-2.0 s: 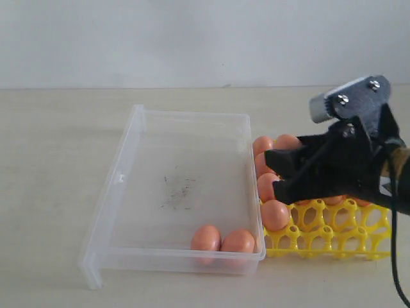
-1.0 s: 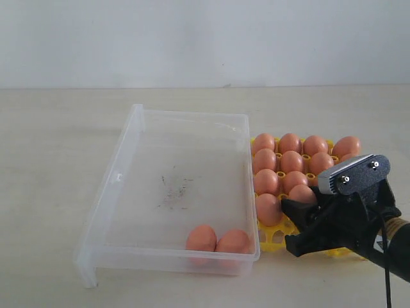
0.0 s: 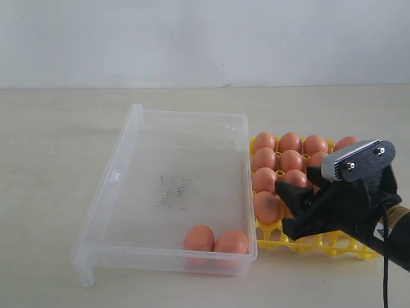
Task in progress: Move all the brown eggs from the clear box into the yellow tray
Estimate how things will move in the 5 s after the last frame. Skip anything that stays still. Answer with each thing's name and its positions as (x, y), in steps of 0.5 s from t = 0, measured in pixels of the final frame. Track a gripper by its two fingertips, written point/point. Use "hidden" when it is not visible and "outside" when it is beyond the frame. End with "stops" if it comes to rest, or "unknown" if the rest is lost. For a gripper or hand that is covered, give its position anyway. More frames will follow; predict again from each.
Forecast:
brown egg: (199, 243) (199, 243) (199, 243) (199, 243) (199, 243) (199, 243) (199, 244) (206, 230) hidden (210, 103) (295, 95)
robot's right gripper: (277, 186)/(306, 172) (235, 91)/(235, 91) (237, 28)/(237, 28) (243, 145)/(243, 145) (200, 197)/(200, 197) (173, 221)/(205, 210) (184, 254)/(221, 242) (188, 253)/(214, 243) (159, 122)/(183, 111) (177, 113)/(202, 98) (281, 101)/(308, 92)

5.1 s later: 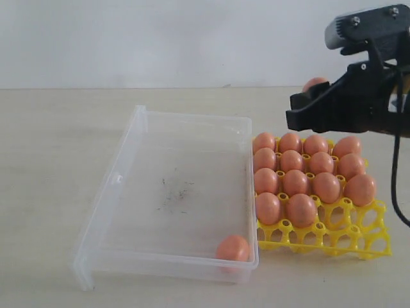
brown egg: (316, 92) (348, 166) (347, 192) (340, 202) (337, 201) (336, 210) (335, 214) stops
robot's right gripper: (293, 101)/(320, 92) (323, 167)/(351, 158) (324, 192)/(351, 185) (319, 203)/(345, 197) (316, 202)/(342, 195) (312, 203)/(345, 194) (287, 129)/(290, 128) outside (396, 33)/(396, 33) (192, 175)/(192, 175) (193, 202)/(199, 176)

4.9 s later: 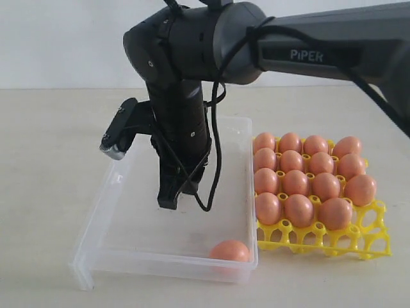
brown egg: (229, 258) (229, 258) (229, 258) (229, 258) (228, 259) (225, 263) (217, 271) (212, 275) (214, 262) (215, 256) (217, 253)
clear plastic box: (176, 198) (176, 198) (176, 198) (176, 199) (176, 200) (174, 202) (169, 206) (165, 210) stops
robot's right gripper: (190, 190)/(195, 174) (234, 236)/(232, 203) (211, 248)/(213, 213) (212, 248)/(212, 213) (229, 267)/(226, 231) (228, 267)/(226, 231) (228, 268)/(225, 232) (210, 287)/(210, 250) (205, 269)/(207, 233) (208, 277)/(207, 242) (207, 272)/(209, 245)

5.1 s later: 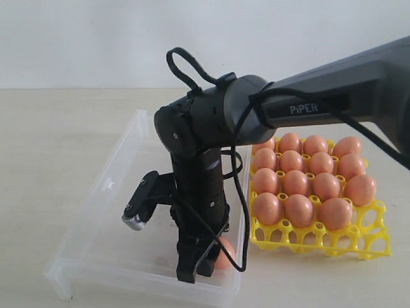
brown egg: (335, 214) (335, 214) (335, 214) (335, 214) (335, 214) (335, 214) (335, 214) (335, 214) (331, 213) (325, 212) (324, 212)
brown egg: (218, 253) (180, 193) hidden hidden (305, 93) (386, 178) (406, 180) (393, 192) (372, 206) (366, 210) hidden
robot's right gripper: (206, 272)/(212, 246) (165, 205)/(179, 181) (133, 158)/(154, 138) (168, 92)/(194, 79) (277, 93)/(307, 85) (359, 172)/(393, 168) (380, 180)/outside (361, 178)/(394, 172) (344, 198)/(375, 194) (339, 202)/(382, 197) (355, 182)/(401, 179)

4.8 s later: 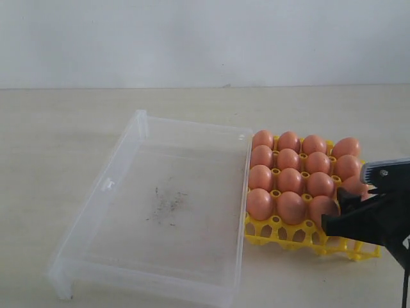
robot's right gripper: (341, 192)/(386, 188) (345, 173)/(348, 172) (300, 184)/(300, 183) (300, 190)/(301, 189) (302, 188)/(302, 188) (386, 125)/(387, 125) outside outside outside outside outside

